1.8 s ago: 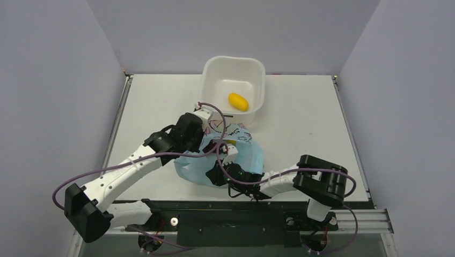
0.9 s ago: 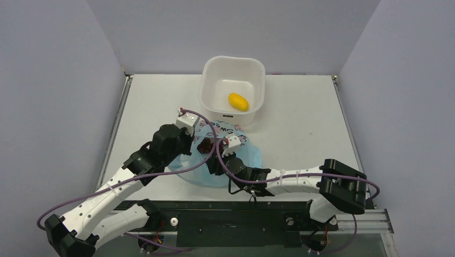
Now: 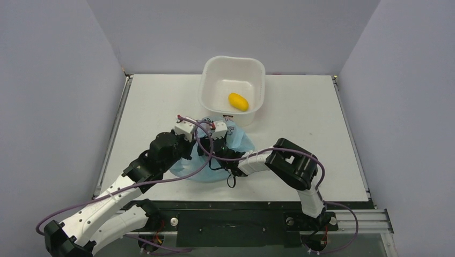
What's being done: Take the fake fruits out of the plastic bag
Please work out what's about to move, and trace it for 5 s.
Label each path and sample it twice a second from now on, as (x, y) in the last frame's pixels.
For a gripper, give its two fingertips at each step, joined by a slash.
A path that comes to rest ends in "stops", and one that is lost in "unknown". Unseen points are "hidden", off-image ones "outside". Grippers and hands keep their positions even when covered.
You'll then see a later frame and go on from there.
light blue plastic bag: (213, 151) (211, 151) (213, 152) (218, 153) (219, 154) (221, 154) (223, 154) stops
dark red grape bunch: (207, 145) (204, 145) (206, 147) (213, 149) (225, 145) (234, 138) (242, 107) (244, 82) (232, 91) (231, 101) (230, 102)
yellow banana bunch: hidden hidden (213, 138) hidden (218, 138) (220, 140) (223, 141) stops
yellow mango: (238, 102) (238, 102) (238, 102) (238, 102) (238, 102) (238, 102) (238, 102) (238, 102) (241, 104) (250, 89) (250, 90)
robot's left gripper: (195, 139)/(196, 140) (188, 137)/(189, 138) (185, 136)/(186, 136) (192, 139)/(193, 140) (193, 140)/(194, 140) (195, 141)/(196, 142) stops
robot's right gripper: (198, 144)/(212, 141) (201, 142)/(207, 141) (208, 147)/(209, 147) (211, 145)/(213, 145) (228, 134)/(229, 134) (241, 127)/(243, 127) (252, 89)/(254, 89) (248, 66)/(250, 67) (236, 79)/(237, 80) (230, 93)/(235, 93) (233, 80)/(244, 80)

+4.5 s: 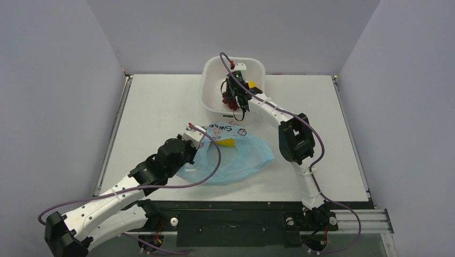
yellow banana bunch: (225, 142) (226, 142) (226, 142) (226, 142) (225, 143) (226, 143) hidden hidden hidden (213, 153) (214, 161)
robot's right gripper: (230, 93)/(235, 93) (233, 80)/(244, 80) (242, 131)/(255, 127) (232, 172)/(243, 161) (227, 158)/(234, 147) (224, 152)/(229, 140) (223, 144)/(228, 132) (229, 136)/(230, 132) (227, 145)/(228, 140) (220, 154)/(221, 148) (216, 174)/(217, 168)

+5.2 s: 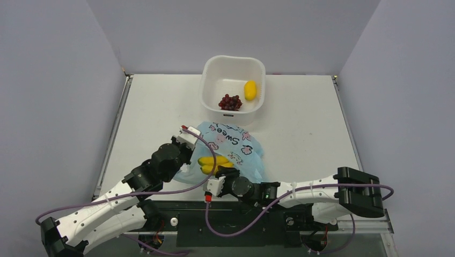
yellow banana bunch: (215, 165) (231, 153) (246, 126) (252, 81) (236, 80) (225, 91) stops
robot's right gripper: (216, 173)/(218, 166) (226, 163)/(230, 157) (234, 136)/(239, 133) (242, 79)/(247, 82) (228, 75)/(233, 78) (219, 86)/(224, 88) (218, 88)/(227, 91) (219, 93)/(229, 95) (232, 84)/(243, 86) (237, 145)/(249, 143) (207, 169)/(219, 165)

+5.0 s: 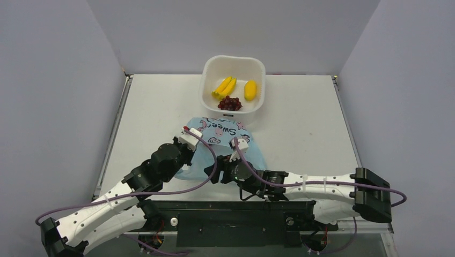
robot's left gripper: (194, 142)/(196, 142) (194, 141)/(195, 142) (197, 143)/(198, 144) (203, 147)/(204, 148) (200, 150)/(207, 154) (163, 146)/(176, 145) (162, 150)/(174, 145) (172, 146)/(177, 142) (183, 145)/(187, 142) (186, 147)/(190, 145) (187, 148)/(191, 146)
robot's right gripper: (205, 169)/(218, 165) (194, 153)/(212, 155) (200, 145)/(219, 150) (206, 146)/(225, 151) (209, 151)/(228, 153) (194, 152)/(213, 153) (193, 152)/(210, 154) (192, 146)/(209, 149) (195, 139)/(209, 142) (196, 137)/(213, 141) (196, 140)/(207, 142)

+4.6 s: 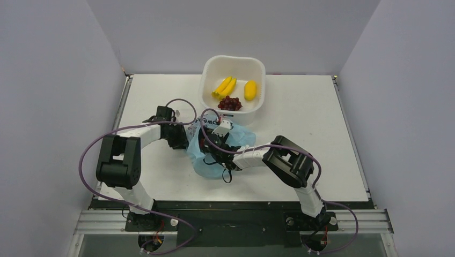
small red fruit: (203, 141) (204, 135) (211, 135) (218, 140) (237, 137) hidden hidden hidden hidden hidden (234, 93)
robot's left gripper: (187, 147)/(191, 146) (187, 147)/(192, 146) (179, 141)/(187, 139) (168, 133)/(179, 131) (165, 130)/(183, 127) (164, 125)/(185, 124) stops
robot's right gripper: (194, 138)/(210, 141) (198, 141)/(209, 142) (208, 136)/(219, 138) (216, 142)/(228, 143) (233, 149)/(245, 149) (257, 117)/(270, 119) (250, 96)/(262, 98) (238, 83)/(249, 85) (234, 78)/(246, 79) (237, 85)/(247, 86) (234, 84)/(251, 85)

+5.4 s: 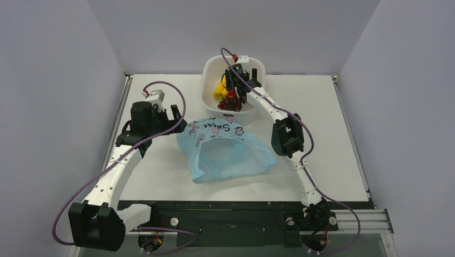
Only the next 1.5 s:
robot's left gripper: (167, 125)/(186, 123) (168, 126)/(187, 125) (170, 125)/(190, 125) (172, 126)/(193, 130)
robot's right gripper: (233, 86)/(250, 85) (239, 85)/(261, 84) (274, 123)/(298, 124) (296, 143)/(320, 147)

